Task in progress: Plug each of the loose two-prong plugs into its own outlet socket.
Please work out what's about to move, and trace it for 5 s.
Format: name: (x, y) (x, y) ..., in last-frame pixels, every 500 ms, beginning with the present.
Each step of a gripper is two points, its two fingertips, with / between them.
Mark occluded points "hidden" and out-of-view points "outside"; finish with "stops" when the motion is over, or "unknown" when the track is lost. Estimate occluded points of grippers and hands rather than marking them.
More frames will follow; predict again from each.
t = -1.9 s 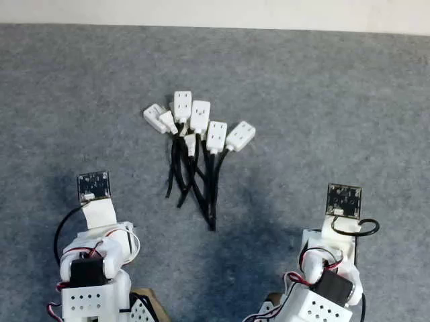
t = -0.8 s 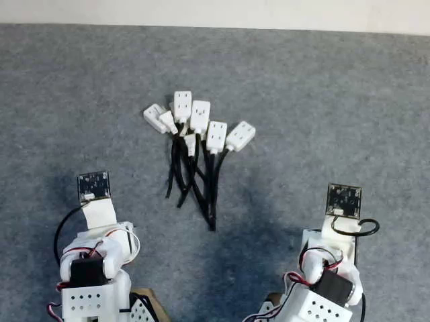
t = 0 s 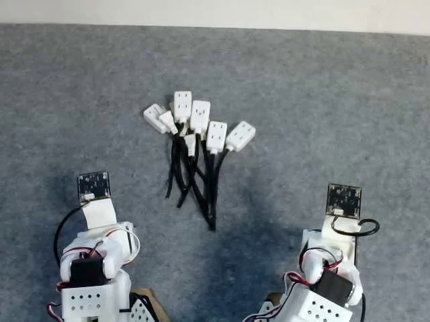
left gripper: (107, 247)/(114, 246) (107, 247)/(114, 246) (107, 247)/(114, 246) (107, 246)/(114, 245) (103, 237)/(110, 236) (84, 209)/(91, 208) (112, 144)/(120, 142) (153, 110)/(167, 107) (167, 110)/(186, 107) (174, 112)/(195, 110) (174, 109)/(194, 107)
right gripper: (327, 255)/(320, 254) (327, 255)/(320, 254) (327, 255)/(320, 254) (327, 255)/(320, 254) (317, 251)/(310, 252) (308, 243)/(301, 245) (305, 231)/(298, 233) (294, 221)/(287, 222) (285, 218)/(278, 219) stops

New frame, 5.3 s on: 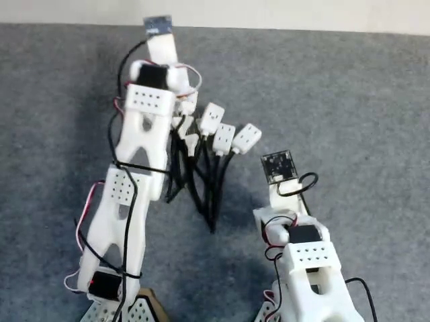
white outlet socket with black cord: (180, 124) (179, 124) (178, 124) (173, 123) (151, 115) (120, 142) (110, 209) (129, 235) (125, 226) (122, 219) (124, 226)
left gripper: (166, 101)/(185, 99) (170, 101)/(189, 101) (174, 102)/(192, 103) (173, 101)/(191, 103) (152, 91)/(170, 94) (126, 122)/(142, 129) (125, 195)/(137, 209) (147, 220)/(156, 236) (142, 209)/(152, 226) (139, 202)/(149, 219) (142, 210)/(152, 226)
right gripper: (282, 219)/(275, 221) (281, 220)/(274, 221) (280, 220)/(273, 222) (279, 221)/(272, 222) (278, 222)/(272, 224) (277, 223)/(271, 225) stops

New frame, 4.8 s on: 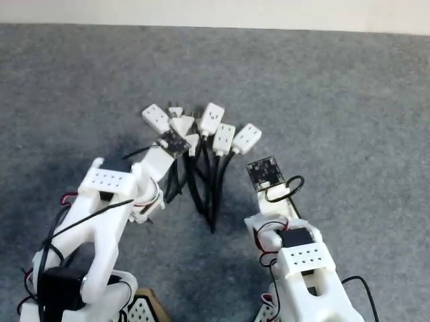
white outlet socket with black cord: (120, 219) (130, 236) (153, 241) (159, 248) stops
white outlet socket with black cord: (201, 141) (201, 141) (201, 141) (201, 141) (201, 141) (201, 141) (201, 141) (201, 141) (212, 140) (280, 134) (338, 145)
white two-prong plug with black cord: (187, 156) (187, 156) (187, 156) (187, 156) (187, 156) (187, 156) (187, 156) (187, 155) (199, 150) (262, 138) (306, 145)
white two-prong plug with black cord: (195, 172) (195, 172) (195, 172) (195, 172) (195, 172) (195, 172) (195, 172) (195, 172) (212, 166) (288, 148) (347, 152)
left gripper: (137, 203)/(148, 219) (149, 222)/(158, 238) (172, 228)/(179, 245) (177, 229)/(185, 254) (180, 184)/(198, 211) (100, 148)/(124, 146) (73, 165)/(93, 146) (66, 168)/(84, 149) (68, 167)/(86, 148) (70, 167)/(88, 148) (73, 168)/(91, 149)
right gripper: (274, 223)/(267, 225) (274, 223)/(267, 225) (278, 223)/(271, 224) (296, 221)/(289, 221) (294, 221)/(288, 221) (275, 202)/(266, 204) (233, 171)/(217, 178) (202, 163)/(182, 172) (210, 158)/(202, 162) (286, 141)/(277, 144) (343, 149)/(335, 153)

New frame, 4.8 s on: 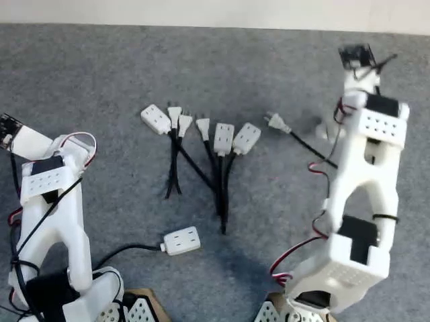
white outlet socket with black cord: (338, 143) (338, 149) (344, 153) stops
white two-prong plug with black cord: (306, 145) (308, 145) (308, 145) (308, 145) (308, 145) (309, 148) (308, 161) (278, 201) (266, 225) stops
white two-prong plug with black cord: (347, 148) (347, 158) (352, 158) stops
left gripper: (72, 167)/(89, 148) (75, 168)/(93, 150) (75, 168)/(93, 150) (75, 168)/(93, 150) (76, 169)/(94, 150) (81, 170)/(99, 151) (82, 170)/(100, 151) (83, 170)/(101, 151) (85, 170)/(103, 151) stops
right gripper: (344, 146)/(336, 150) (343, 154)/(335, 158) (356, 151)/(337, 164) (320, 134)/(303, 146) (289, 121)/(275, 132) (288, 121)/(279, 129) (292, 123)/(283, 131) (265, 170)/(256, 177) (254, 198)/(245, 205) stops

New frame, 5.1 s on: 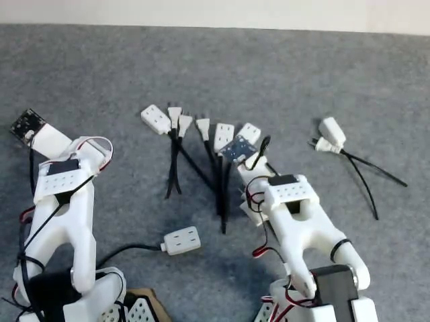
white two-prong plug with black cord: (266, 225) (269, 211) (227, 245) (205, 238) (210, 228) (215, 218) (223, 234) (225, 237) (229, 239) (222, 231) (219, 226)
left gripper: (86, 170)/(105, 152) (89, 169)/(114, 157) (101, 153)/(137, 146) (120, 218)/(153, 215) (124, 221)/(157, 217) (129, 223)/(160, 220) (131, 215)/(168, 203) (136, 227)/(171, 225) (136, 228)/(171, 226) (111, 209)/(142, 186) (102, 198)/(132, 175)
right gripper: (255, 198)/(245, 205) (259, 182)/(250, 190) (207, 213)/(199, 223) (180, 207)/(172, 216) (183, 197)/(175, 206) (187, 187)/(179, 197) (197, 202)/(189, 211) (199, 205)/(191, 214) (202, 214)/(194, 224) (192, 220)/(189, 231) (187, 224)/(188, 235)

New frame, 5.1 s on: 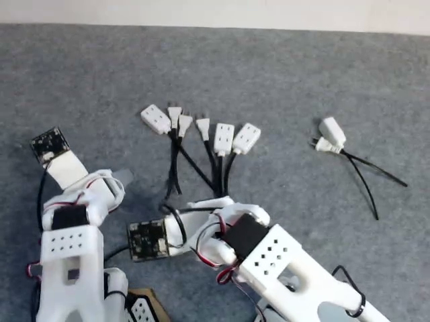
white two-prong plug with black cord: (219, 225) (217, 226) (215, 230) (211, 230) (210, 229) (212, 231) (209, 231) (234, 223) (231, 223) (226, 222) (222, 218)
right gripper: (187, 225)/(188, 236) (186, 229)/(189, 240) (185, 233)/(189, 244) (182, 233)/(186, 244) (181, 234)/(187, 245) (184, 236)/(189, 246) (181, 237)/(186, 247) (204, 230)/(209, 241) (203, 234)/(210, 244) (199, 235)/(206, 244) (195, 233)/(202, 243)

